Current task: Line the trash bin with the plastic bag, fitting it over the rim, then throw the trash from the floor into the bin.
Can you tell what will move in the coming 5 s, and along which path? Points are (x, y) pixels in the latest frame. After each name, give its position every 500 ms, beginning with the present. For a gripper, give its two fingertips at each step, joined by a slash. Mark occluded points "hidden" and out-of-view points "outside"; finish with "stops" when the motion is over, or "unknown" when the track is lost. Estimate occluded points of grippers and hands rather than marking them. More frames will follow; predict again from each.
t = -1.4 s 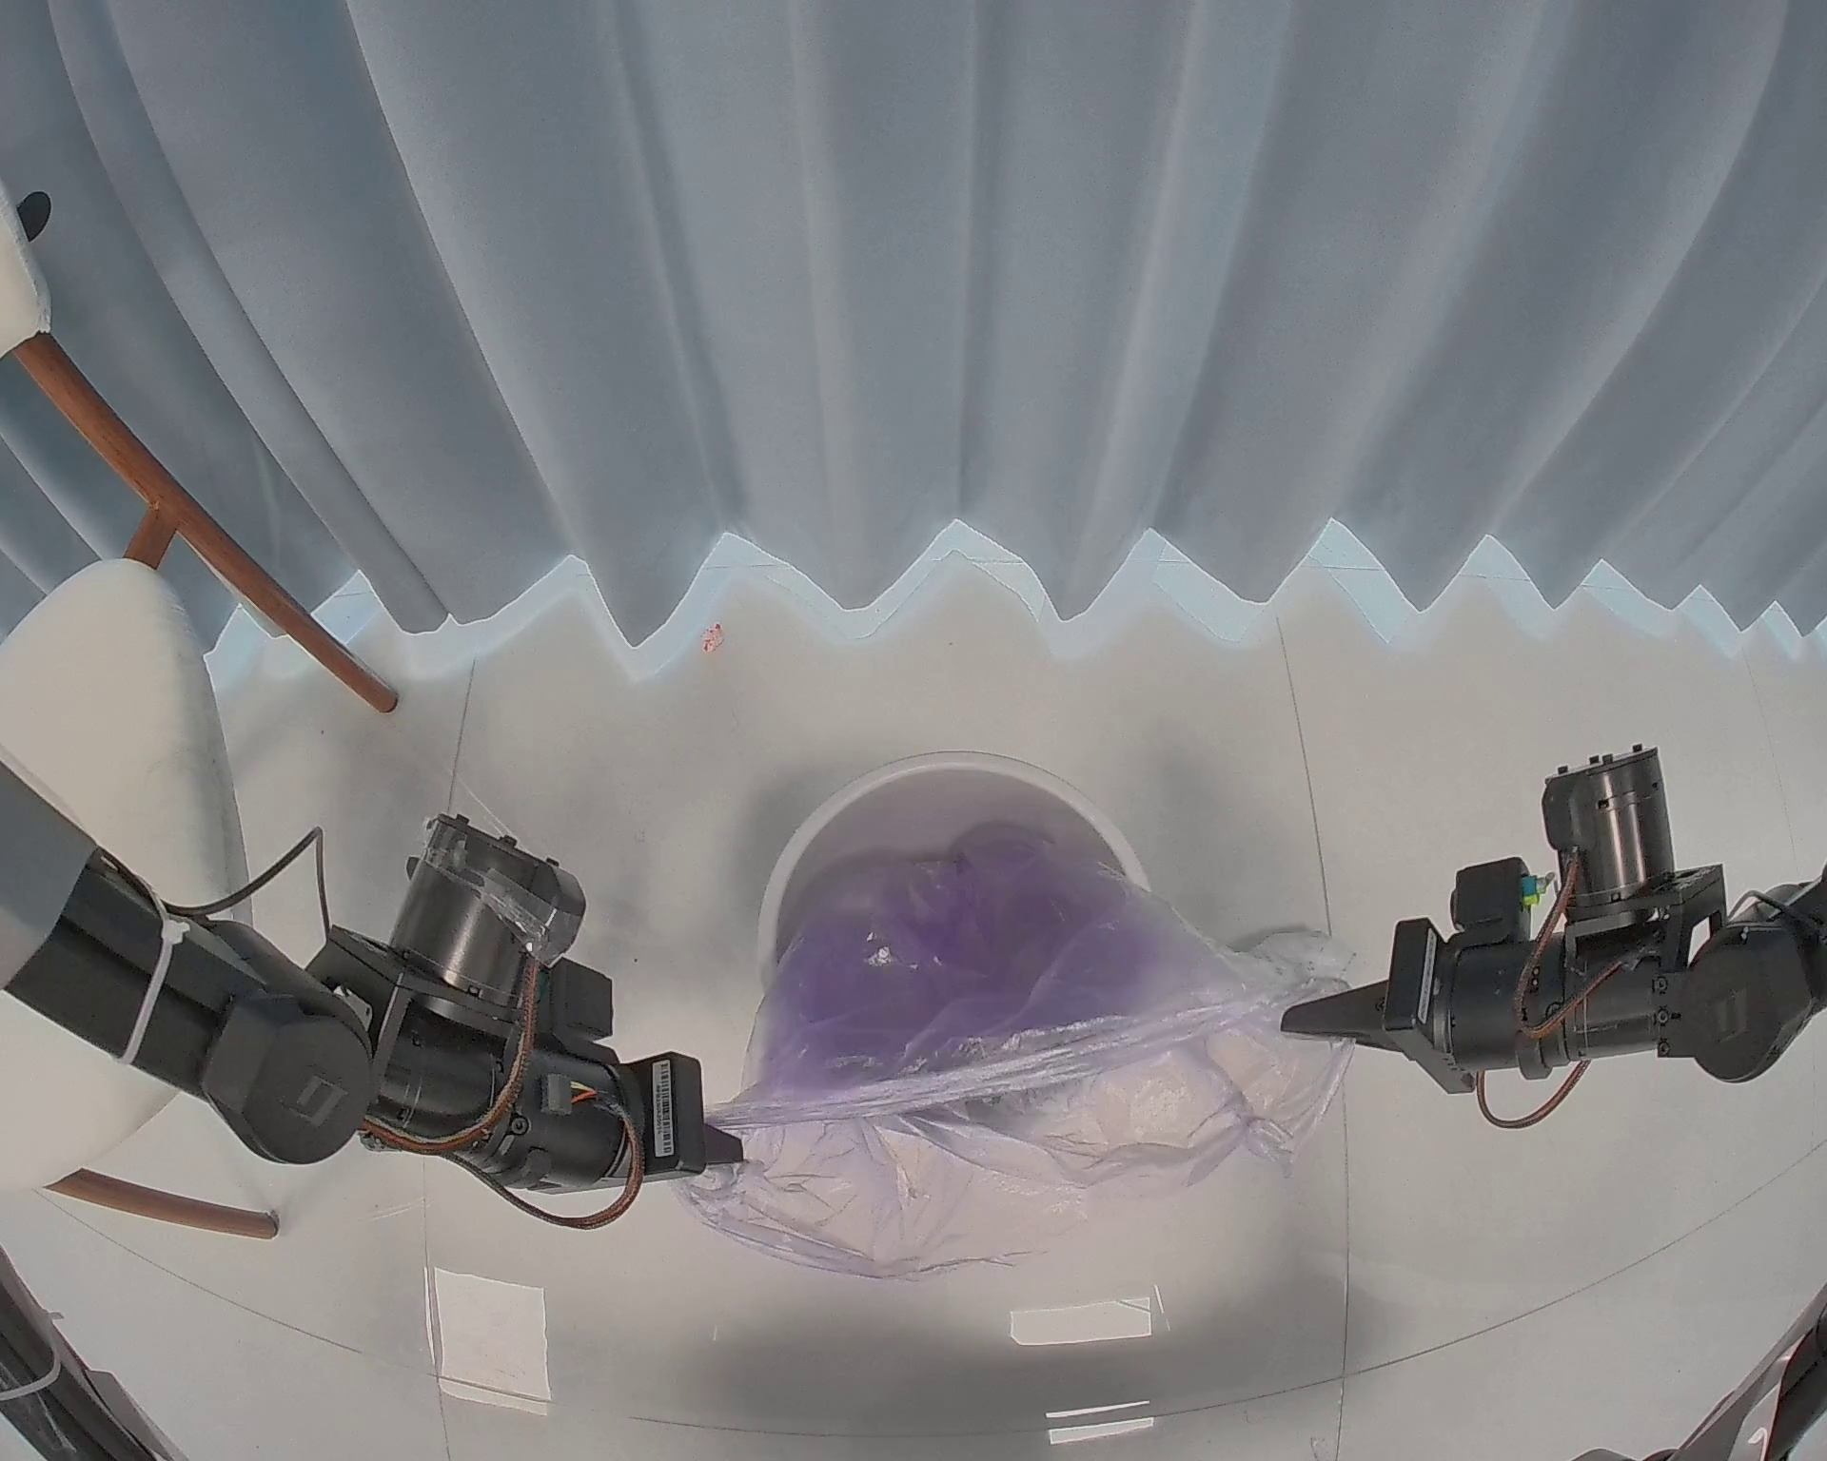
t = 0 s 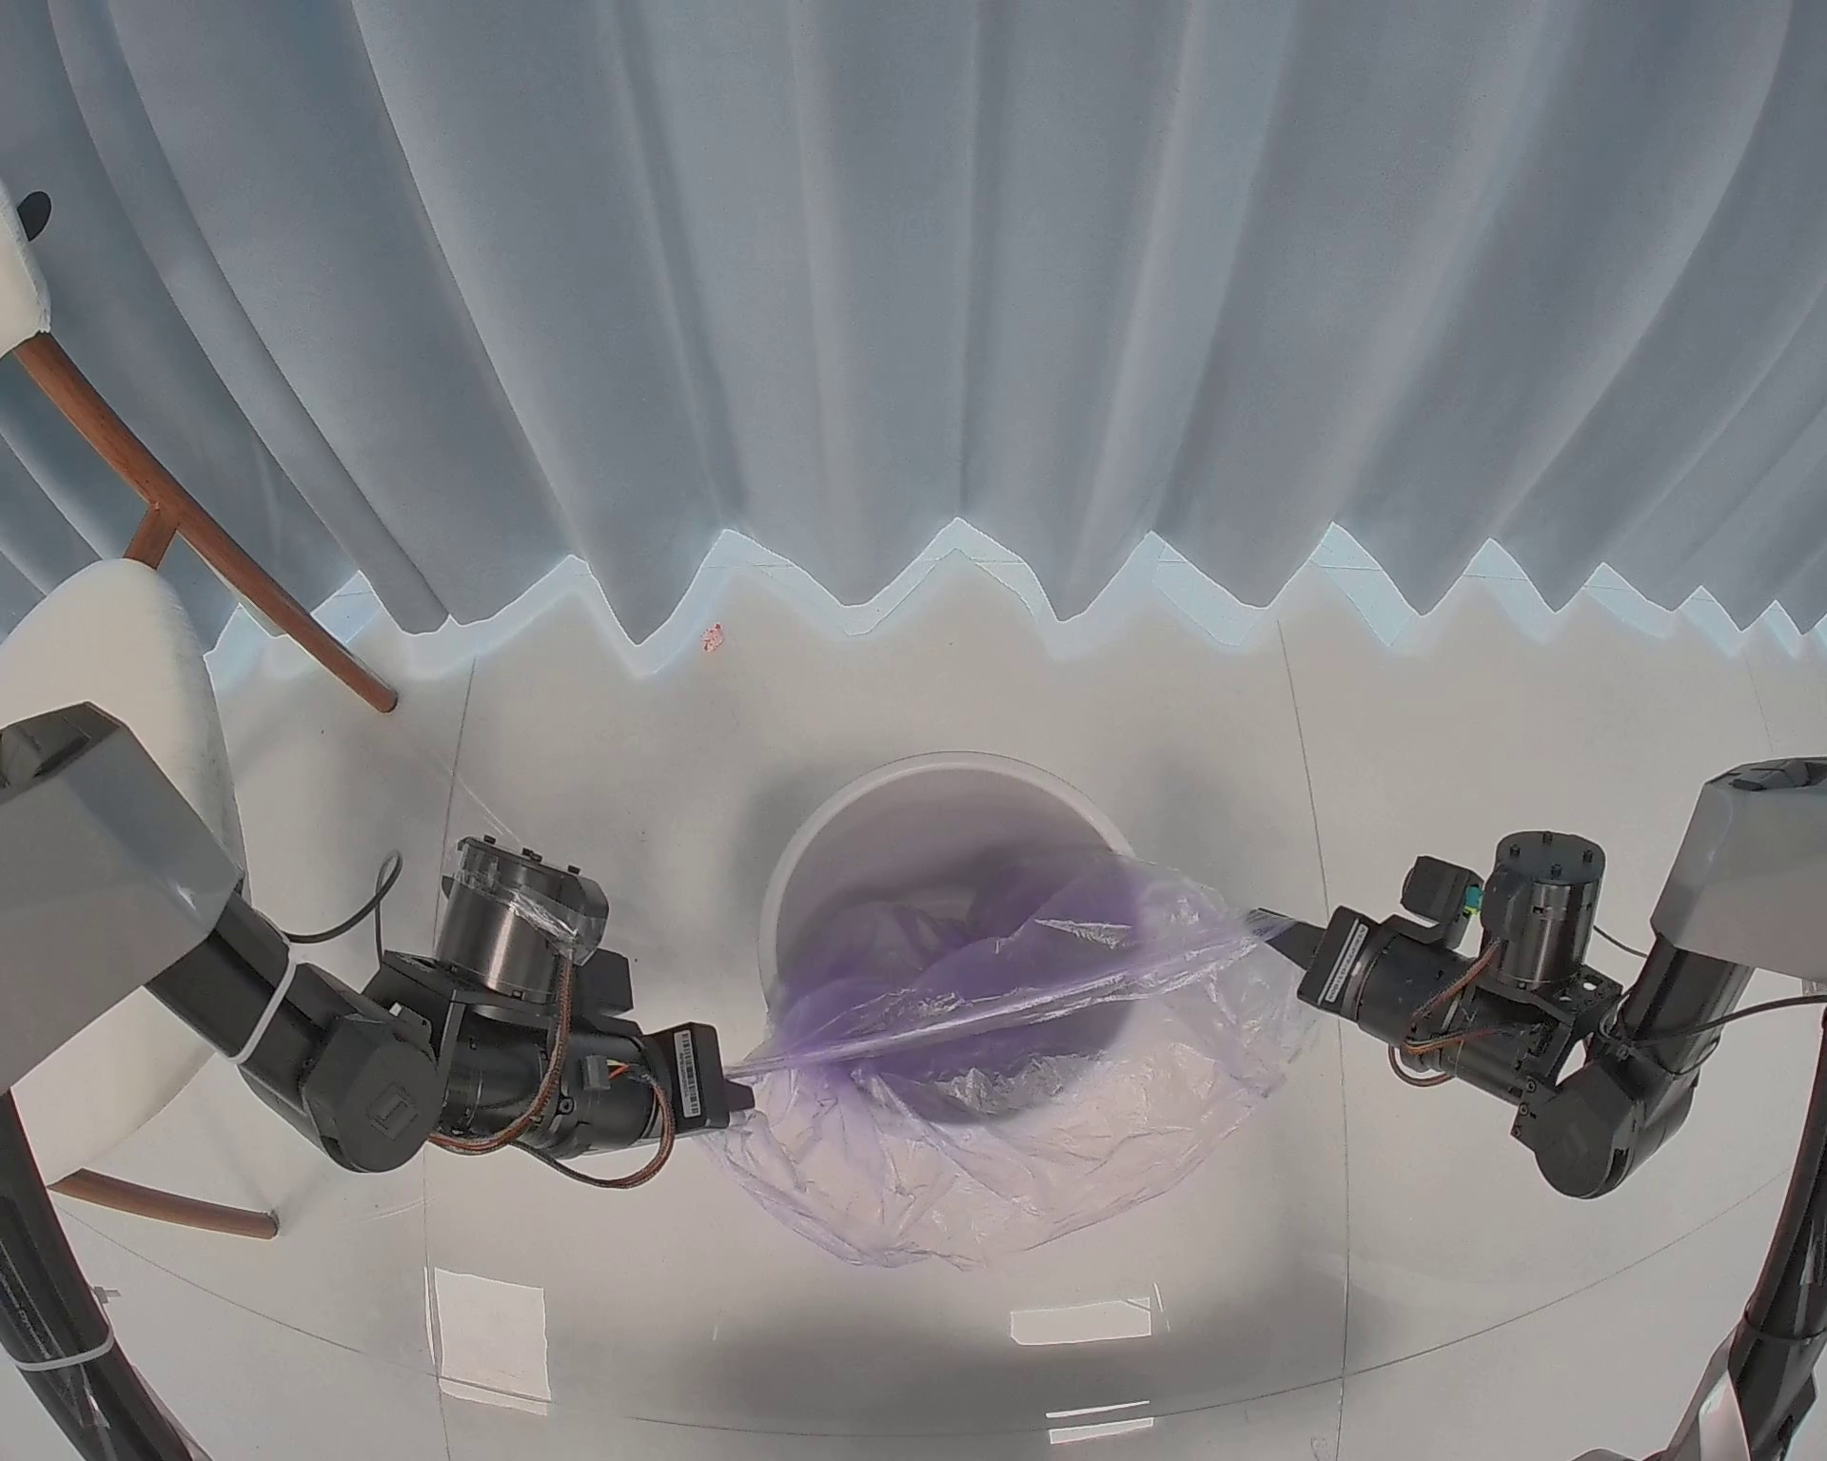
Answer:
purple plastic bag: (1005, 1062) (1010, 1043) (1016, 1024) (1011, 989) (995, 938) (985, 905) (977, 898) (970, 903) (967, 907) (967, 906) (974, 888)
robot's left gripper: (741, 1099)/(747, 1098) (740, 1034)/(745, 1033) (746, 987)/(751, 985) (750, 897)/(755, 894) (751, 852)/(756, 848) (739, 810)/(742, 806) (740, 808)/(743, 804) (738, 788)/(740, 783) (742, 800)/(744, 794) (745, 818)/(747, 813) (740, 824)/(742, 819)
robot's right gripper: (1261, 923)/(1265, 925) (1257, 915)/(1261, 916) (1258, 867)/(1262, 869) (1264, 820)/(1268, 822) (1259, 762)/(1263, 766) (1246, 728)/(1249, 732) (1224, 745)/(1227, 750) (1207, 754)/(1210, 760) (1203, 761)/(1206, 767) (1200, 786)/(1203, 793) (1210, 676)/(1252, 788)

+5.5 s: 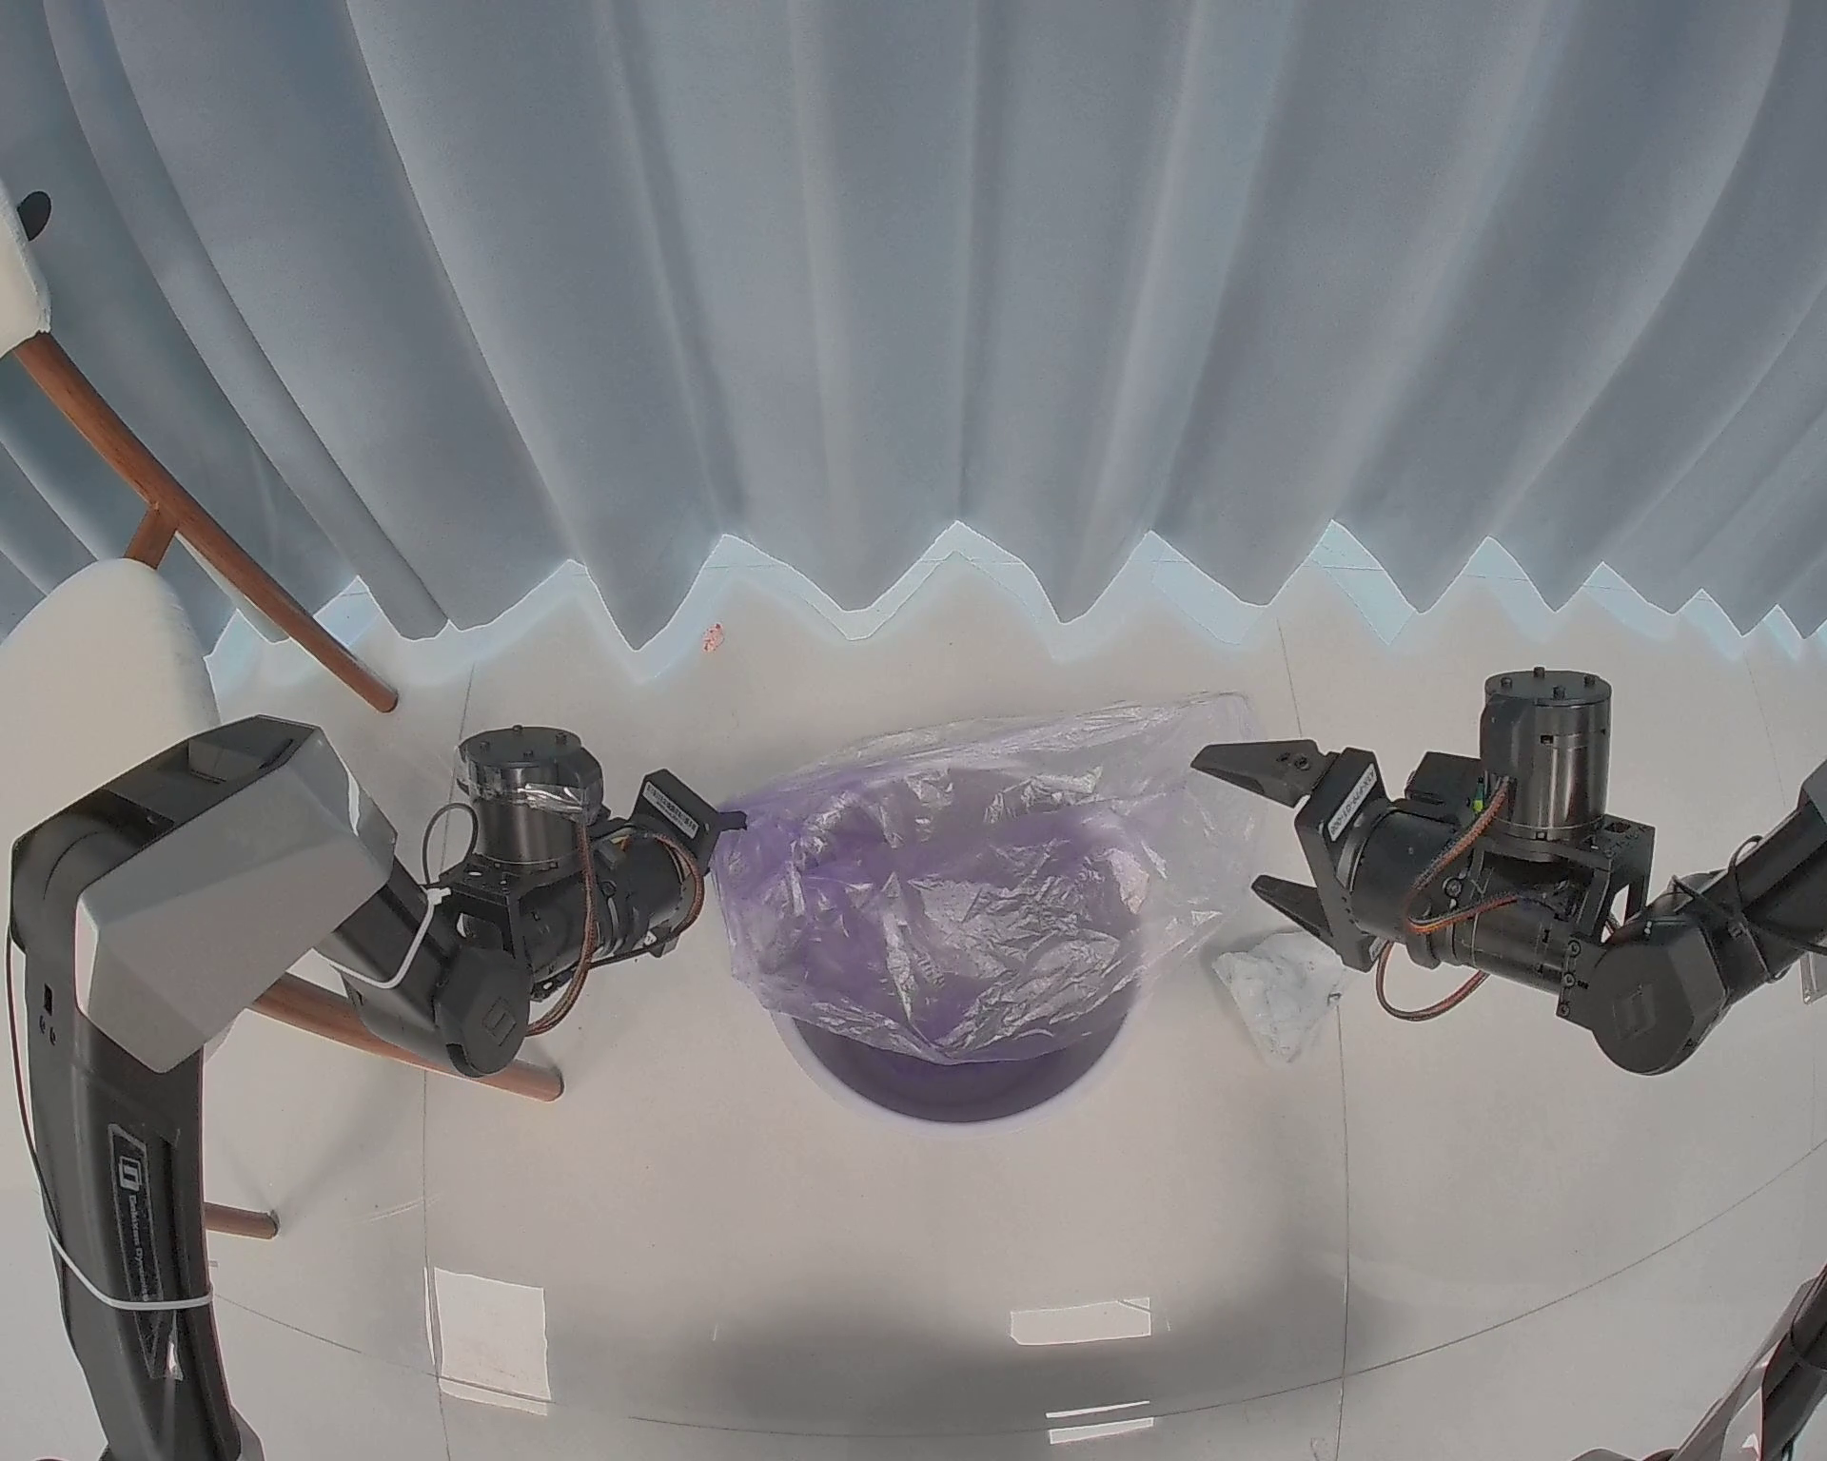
purple plastic bag: (976, 893) (980, 890) (984, 890) (987, 891) (984, 892) (997, 906) (1020, 902) (1040, 906) (1036, 929) stops
robot's left gripper: (744, 825)/(746, 819) (744, 824)/(746, 819) (745, 823)/(747, 818) (746, 823)/(748, 818) (746, 824)/(748, 819) (738, 898)/(743, 894) (744, 1038)/(750, 1035) (739, 1070)/(803, 1044) (622, 951)/(748, 908) (662, 855)/(802, 909) (793, 811)/(922, 917)
robot's right gripper: (1203, 770)/(1261, 891) (1109, 861)/(1178, 972) (1048, 937)/(1123, 1030) (1049, 893)/(1118, 985) (1088, 928)/(1091, 934) (1145, 926)/(1148, 931) (1290, 729)/(1291, 736) (1279, 820)/(1281, 827) (1256, 912)/(1259, 918) (1230, 941)/(1233, 946) (1208, 968)/(1211, 973)

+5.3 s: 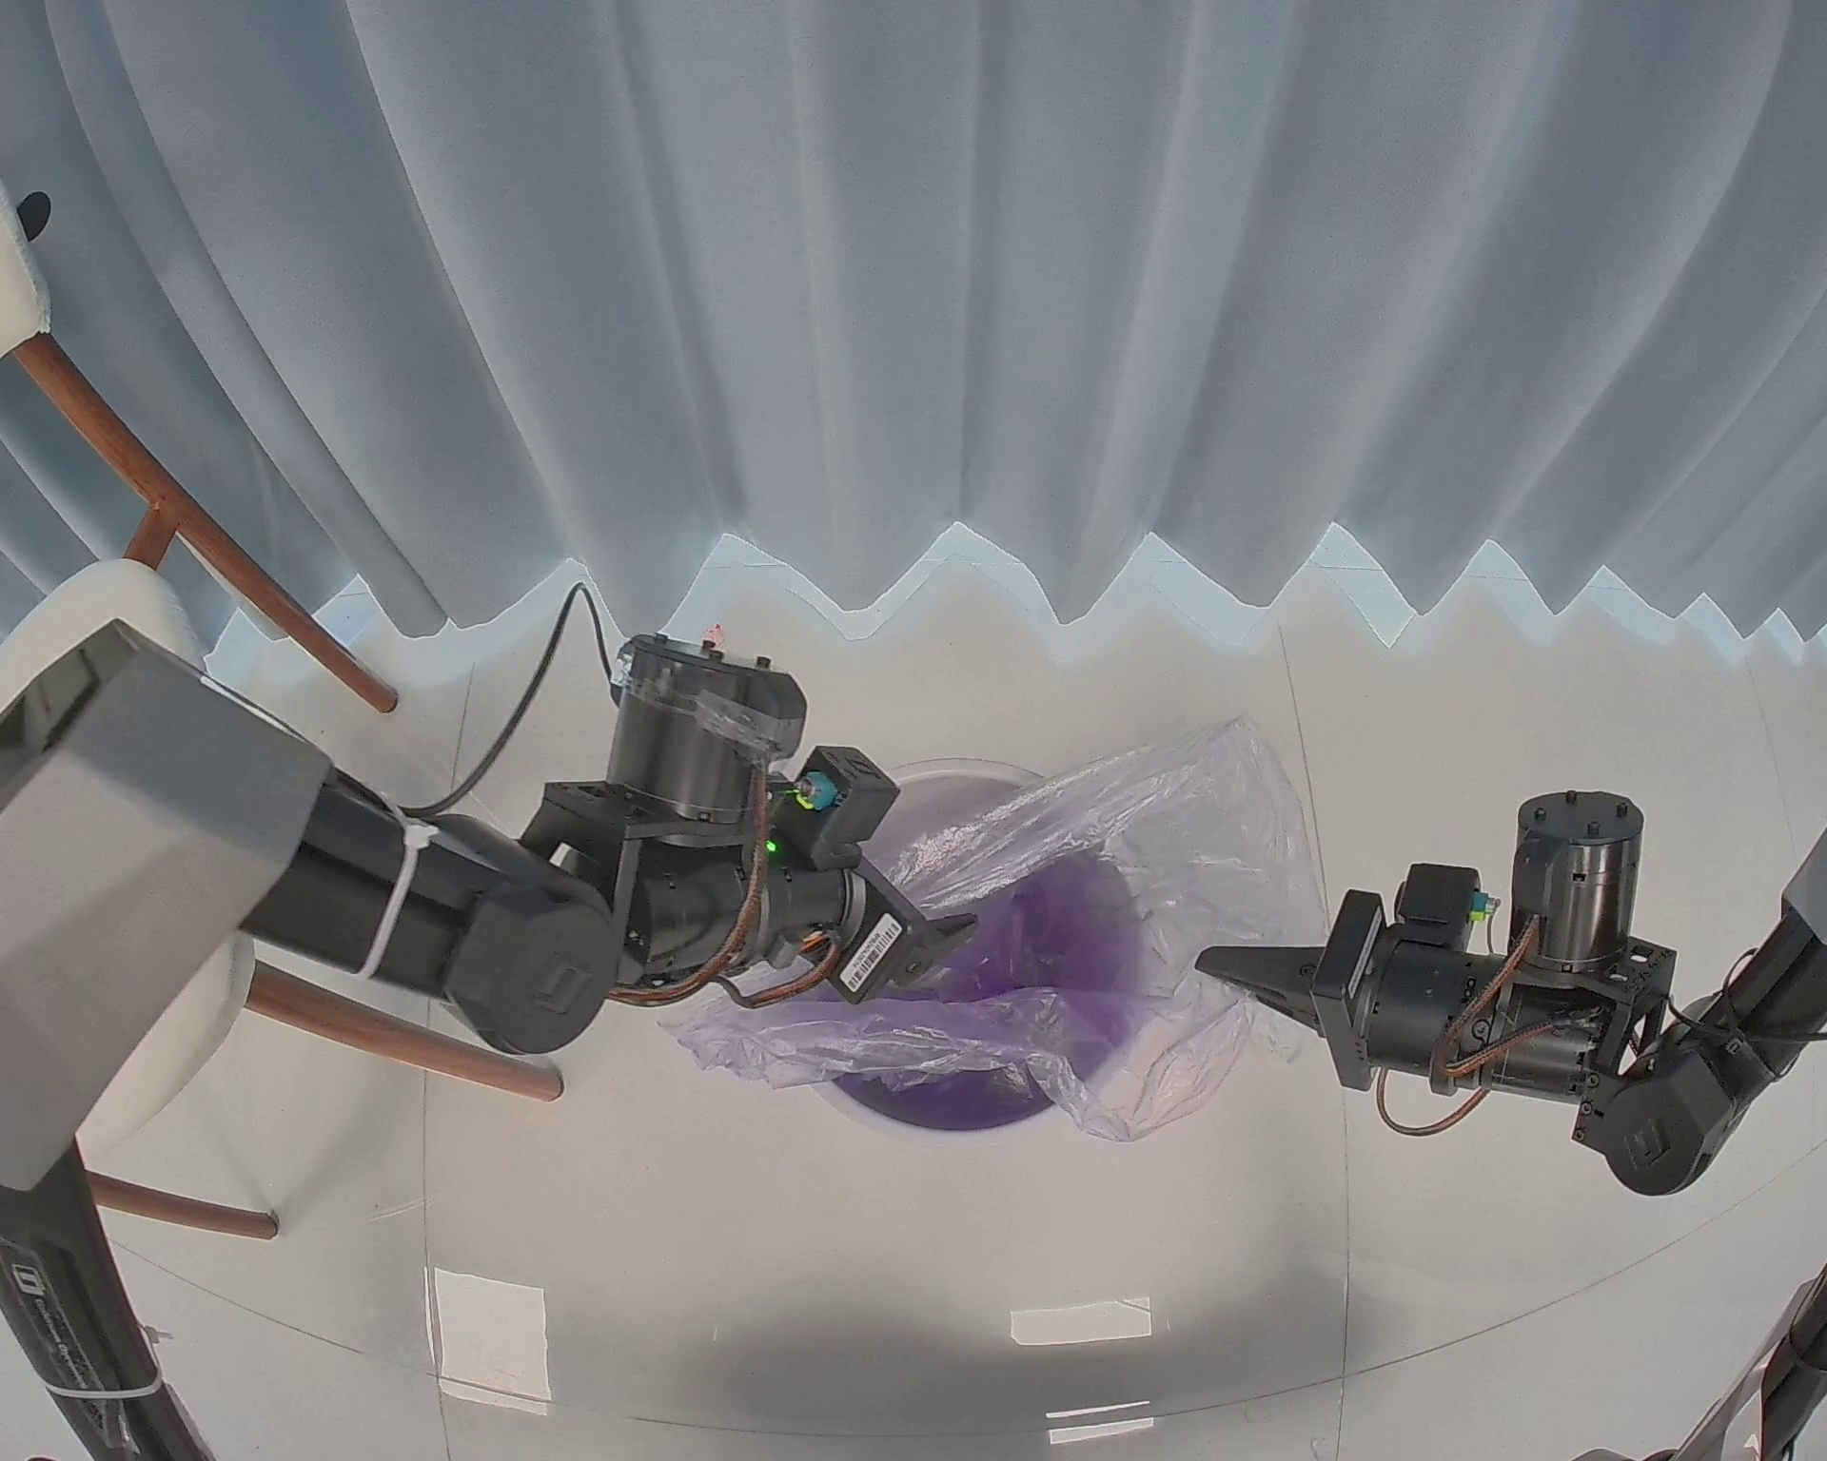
purple plastic bag: (1028, 939) (1016, 936) (1019, 873) (1007, 828) (991, 810) (969, 828) (956, 856) (949, 881) (942, 906) (936, 930) (936, 930)
robot's left gripper: (861, 819)/(963, 919) (885, 848)/(891, 851) (776, 736)/(781, 733) (731, 670)/(735, 665) (727, 682)/(731, 678) (739, 760)/(743, 756) (726, 840)/(730, 835) (696, 893)/(700, 889) (693, 897)/(698, 893) (637, 966)/(726, 873) (624, 995)/(716, 903)
robot's right gripper: (1208, 968)/(1211, 973) (1223, 954)/(1226, 960) (1331, 827)/(1332, 834) (1296, 773)/(1296, 780) (1249, 740)/(1251, 747) (1224, 744)/(1226, 750) (1229, 824)/(1232, 830) (1241, 913)/(1245, 919) (1243, 930)/(1253, 945) (1259, 872)/(1315, 978) (1198, 910)/(1257, 1032)

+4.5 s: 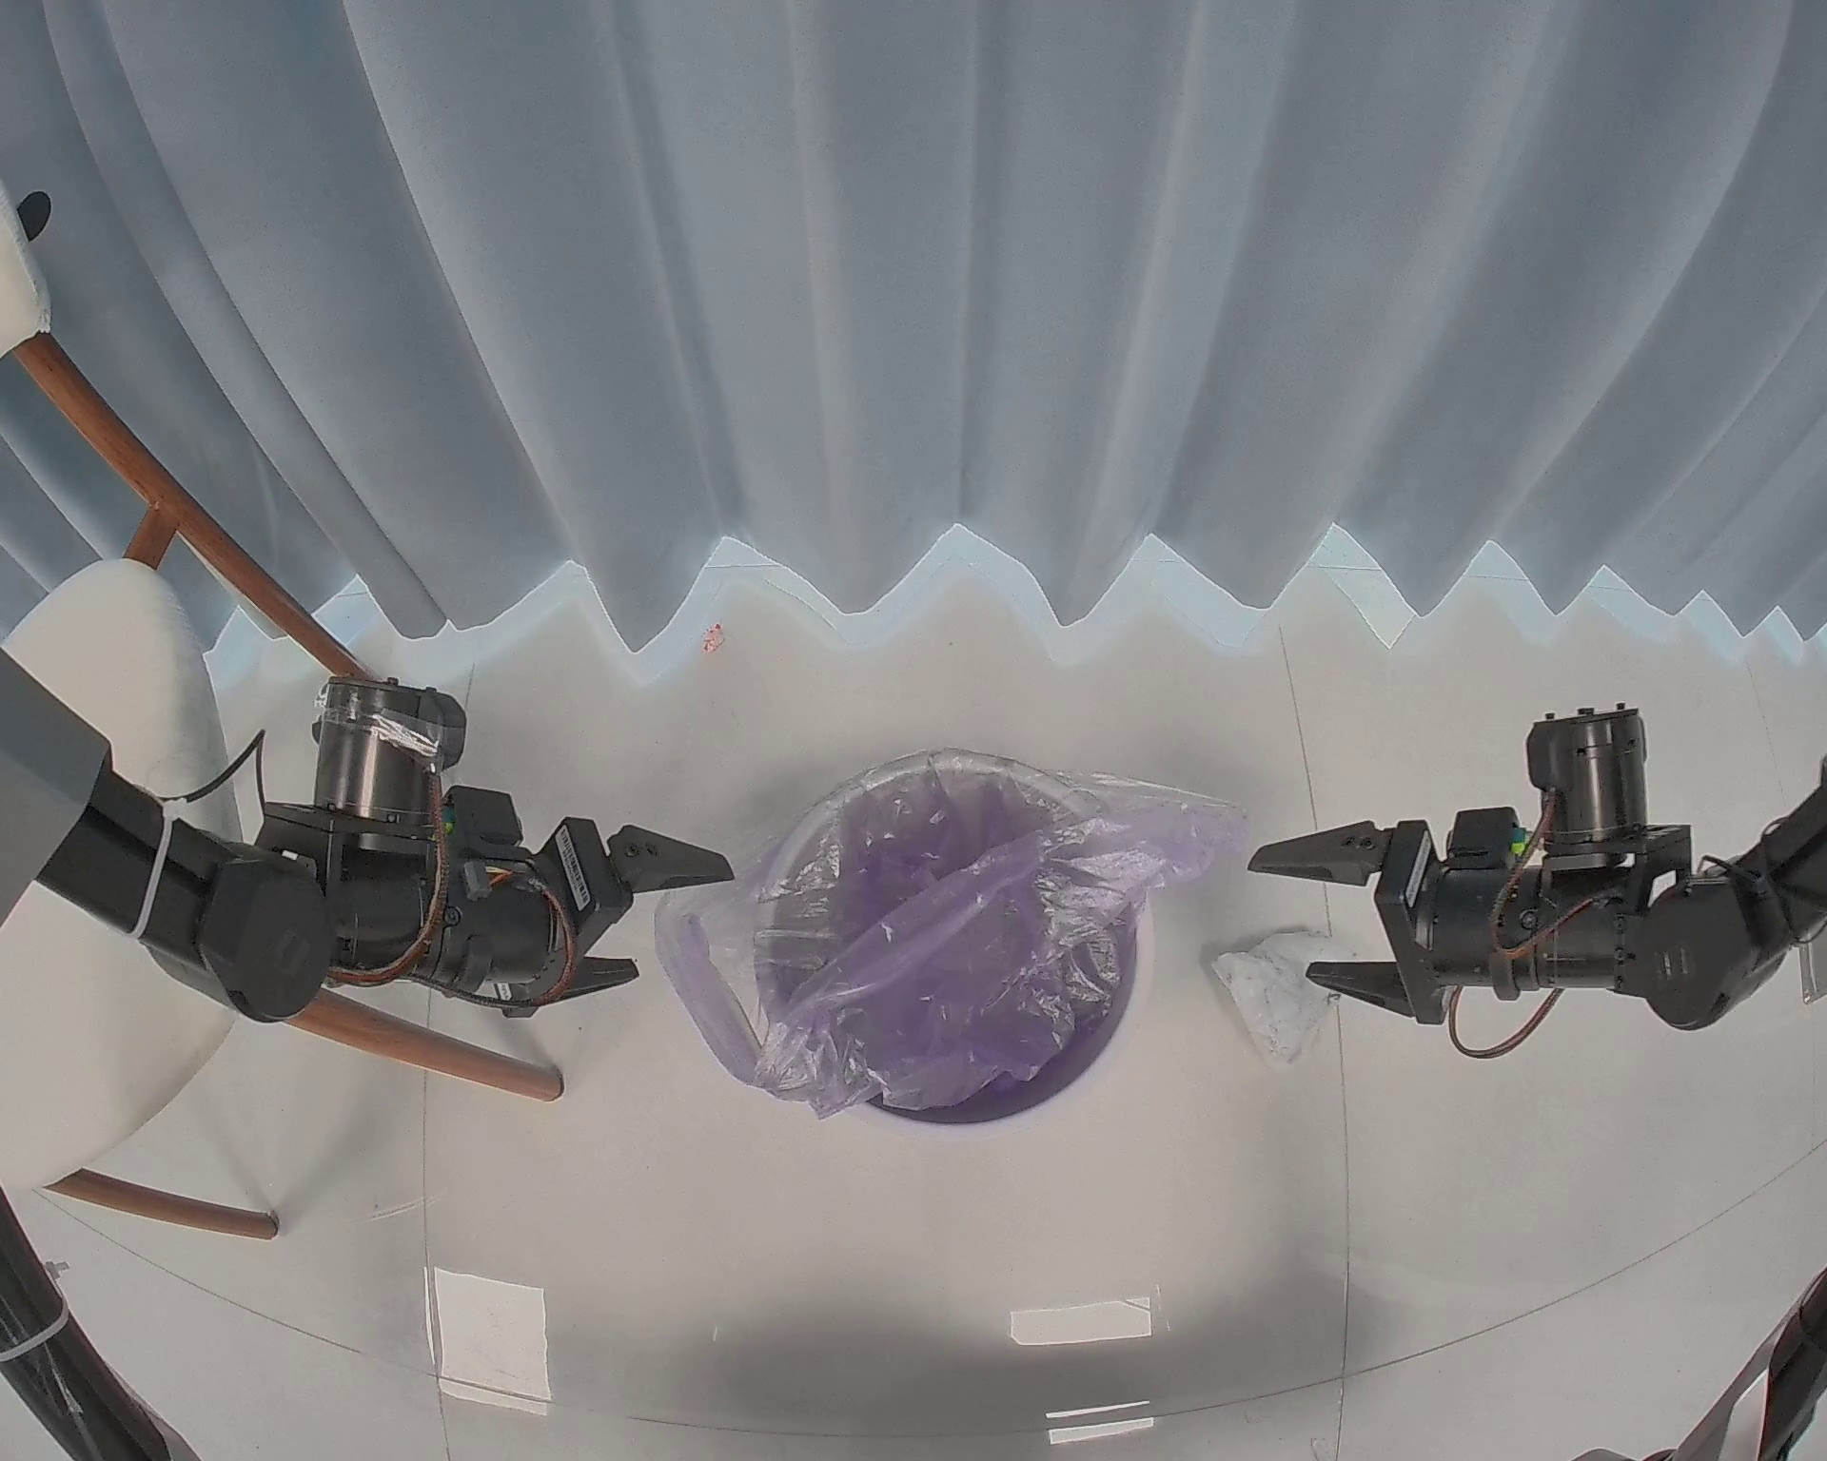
purple plastic bag: (936, 930) (936, 930) (936, 930) (936, 930) (940, 935) (956, 957) (964, 974) (971, 989) stops
robot's left gripper: (637, 966)/(726, 873) (624, 995)/(716, 903) (618, 1007)/(712, 918) (632, 1022)/(730, 937) (637, 1052)/(740, 982) (646, 1071)/(752, 1005) (671, 1124)/(784, 1068) (730, 1164)/(848, 1112) (846, 1138)/(872, 1127) (834, 1158)/(840, 1156) (788, 1140)/(793, 1138)
robot's right gripper: (1259, 872)/(1315, 978) (1198, 910)/(1257, 1032) (1057, 827)/(1129, 991) (925, 884)/(1018, 1030) (924, 971)/(930, 979) (1010, 1141)/(1017, 1146) (1034, 1272)/(1041, 1274) (1026, 1316)/(1035, 1317) (1027, 1324)/(1036, 1325) (1022, 1325)/(1030, 1326) (989, 1301)/(1111, 1305)

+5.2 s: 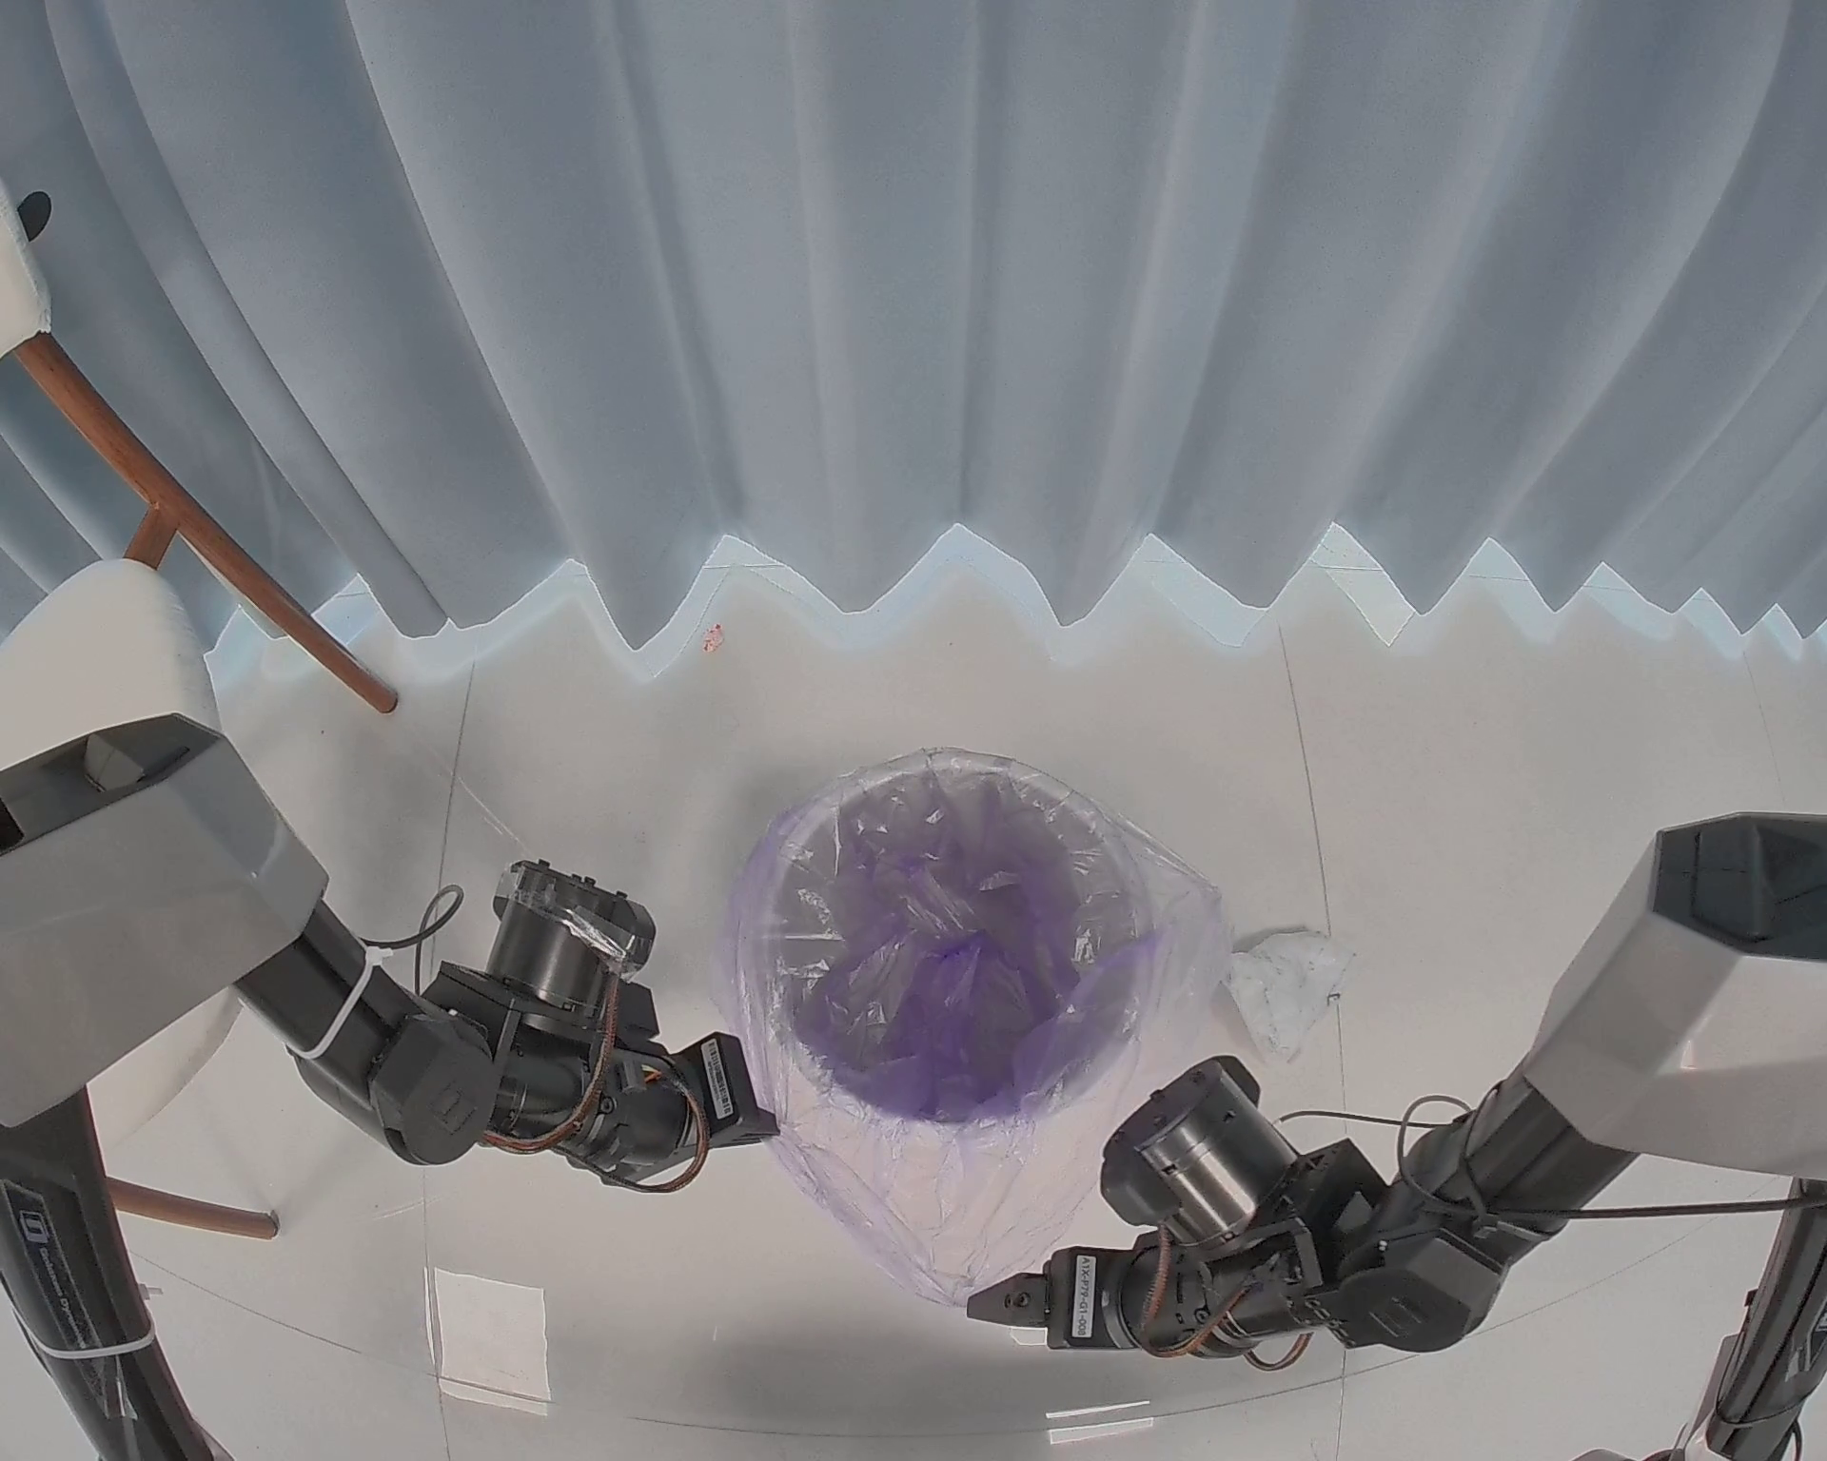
robot's left gripper: (770, 1128)/(775, 1125) (752, 1118)/(758, 1115) (767, 1105)/(772, 1101) (773, 1105)/(778, 1101) (778, 1114)/(783, 1110) (757, 1107)/(762, 1104) (744, 1107)/(749, 1104) (675, 1153)/(786, 1098) (582, 1100)/(702, 1057) (565, 1002)/(679, 959) (624, 988)/(729, 953)
robot's right gripper: (982, 1311)/(1125, 1317) (1059, 1167)/(1159, 1215) (1113, 1023)/(1190, 1097) (1170, 949)/(1221, 1039) (1206, 982)/(1209, 987) (1208, 1001)/(1211, 1005) (1239, 971)/(1250, 982) (1260, 922)/(1315, 995) (1283, 881)/(1332, 959) (1280, 880)/(1322, 963) (1270, 890)/(1313, 972)

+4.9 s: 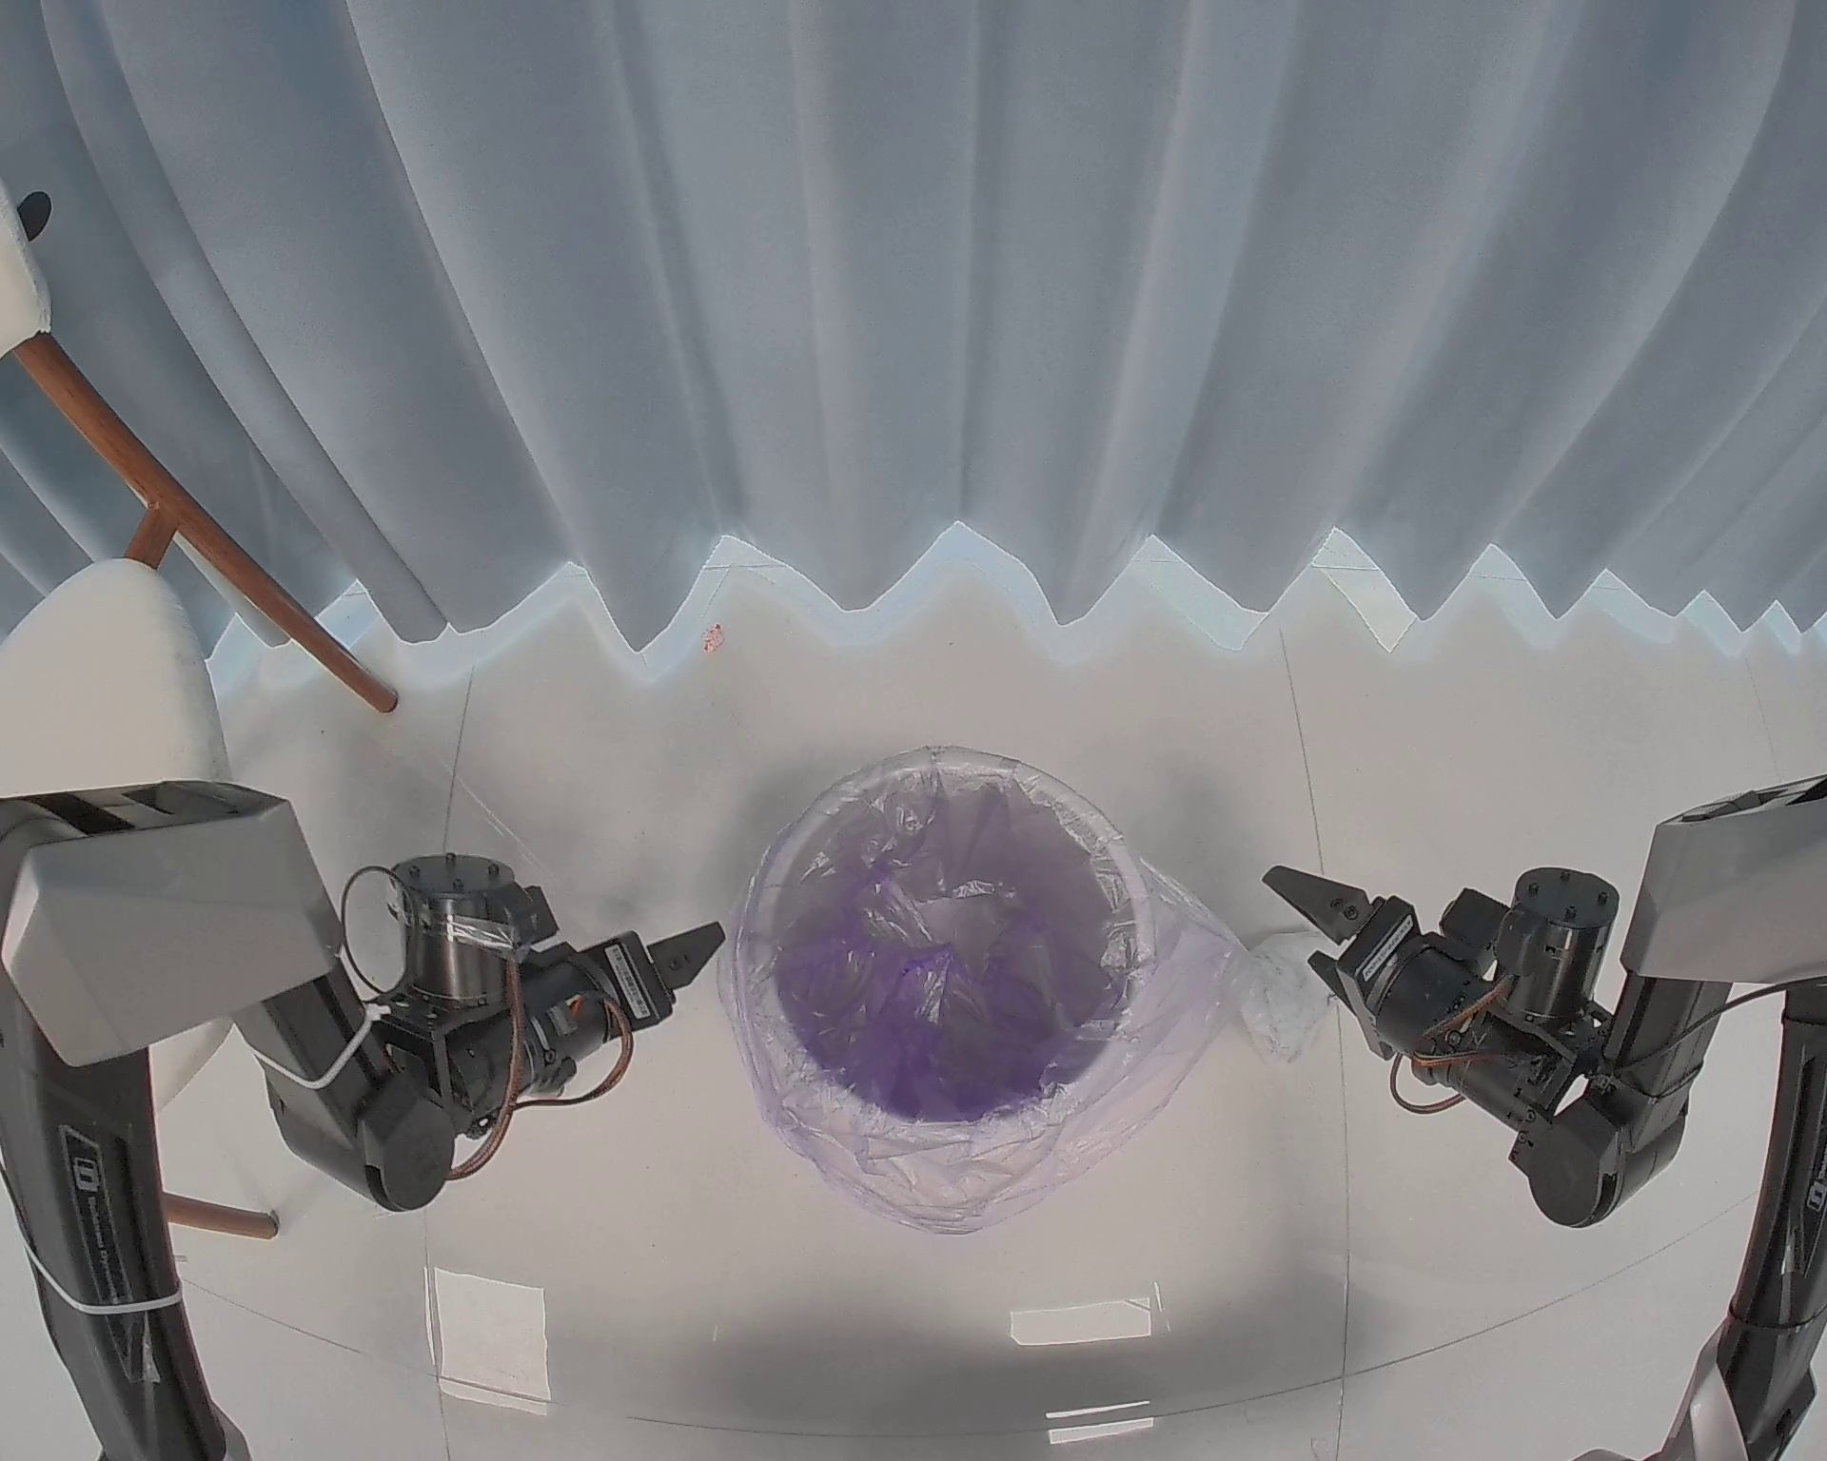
robot's left gripper: (612, 971)/(717, 932) (634, 996)/(738, 964) (650, 986)/(746, 963) (651, 974)/(747, 946) (644, 999)/(736, 965) (636, 950)/(726, 912) (612, 807)/(721, 771) (637, 621)/(782, 612) (651, 582)/(727, 492) (645, 715)/(762, 705) (558, 631)/(648, 588)
robot's right gripper: (1274, 886)/(1317, 968) (1261, 907)/(1304, 986) (1257, 913)/(1302, 992) (1253, 918)/(1298, 997) (1247, 931)/(1294, 1009) (1245, 938)/(1292, 1015) (1246, 934)/(1293, 1011) (1239, 931)/(1287, 1006) (1260, 826)/(1293, 914) (1223, 966)/(1269, 1047) (1141, 1057)/(1249, 1135)

